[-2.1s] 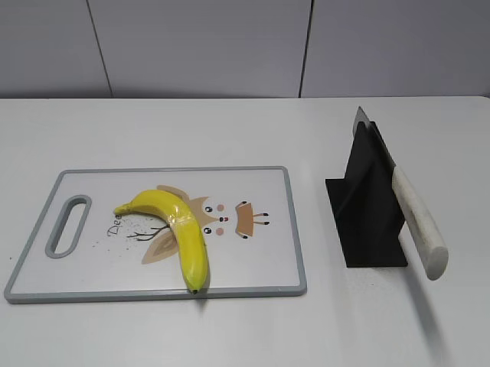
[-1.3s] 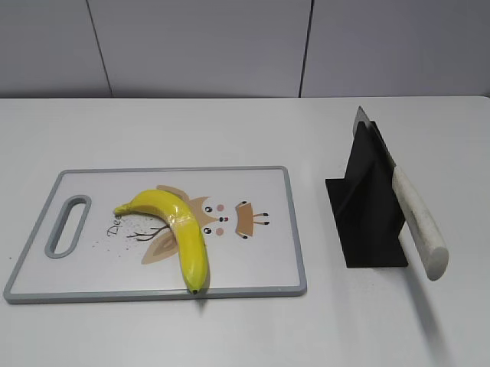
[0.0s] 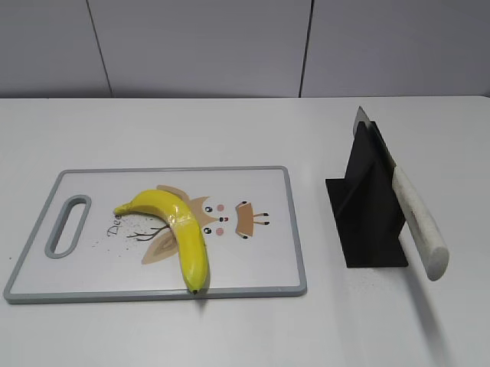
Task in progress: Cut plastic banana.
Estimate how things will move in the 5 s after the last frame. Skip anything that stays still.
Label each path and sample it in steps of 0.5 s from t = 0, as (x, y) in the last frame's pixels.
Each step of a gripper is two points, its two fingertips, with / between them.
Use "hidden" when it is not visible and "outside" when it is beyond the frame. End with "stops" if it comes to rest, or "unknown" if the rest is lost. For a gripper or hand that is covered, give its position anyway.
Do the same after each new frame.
white-handled kitchen knife: (399, 187) (399, 187) (399, 187) (399, 187) (400, 187) (400, 178) (400, 159) (366, 107) (307, 70) (270, 109) (241, 130)
robot's left gripper: outside outside outside outside outside outside outside outside outside (52, 68)/(65, 124) (120, 142)/(120, 184)
robot's right gripper: outside outside (408, 196)/(460, 197) (385, 233)/(433, 233) (390, 244)/(407, 245) (395, 221)/(413, 223) (407, 191)/(425, 193) (383, 94)/(399, 93) (331, 84)/(336, 71) (307, 137)/(306, 124) (276, 126)/(272, 115)

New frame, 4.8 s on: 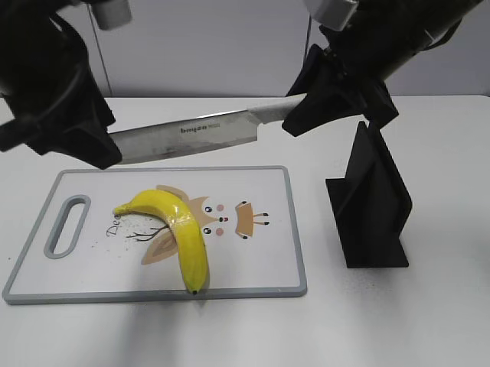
white-handled kitchen knife: (245, 127) (235, 135) (227, 164) (229, 167) (231, 170) (234, 170) (240, 158) (247, 134) (265, 77) (303, 89) (351, 107)
robot's left gripper: (111, 124)/(111, 170) (128, 164)/(128, 166) (128, 181)/(128, 181) (141, 221)/(141, 221) (145, 232)/(145, 233) (133, 183)/(133, 183) (122, 152)/(122, 159) (114, 108)/(128, 156) outside outside outside
robot's right gripper: (286, 128)/(282, 116) (270, 141)/(268, 130) (273, 179)/(271, 169) (274, 208)/(272, 198) (277, 219)/(275, 209) (283, 166)/(280, 154) (283, 148)/(281, 136) (286, 147)/(284, 135) (277, 84)/(288, 79) (308, 95)/(323, 94) (374, 127)/(391, 128)

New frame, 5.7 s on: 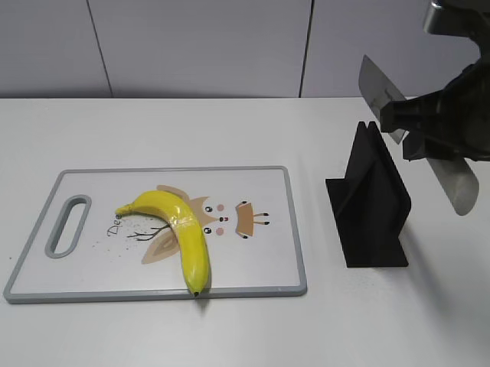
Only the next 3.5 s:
white-handled kitchen knife: (415, 133) (413, 161) (409, 165) (402, 181) (399, 187) stops
robot's right gripper: (410, 150)/(429, 152) (411, 180)/(430, 181) (402, 185)/(419, 186) (379, 181)/(438, 186) (440, 160)/outside outside outside outside

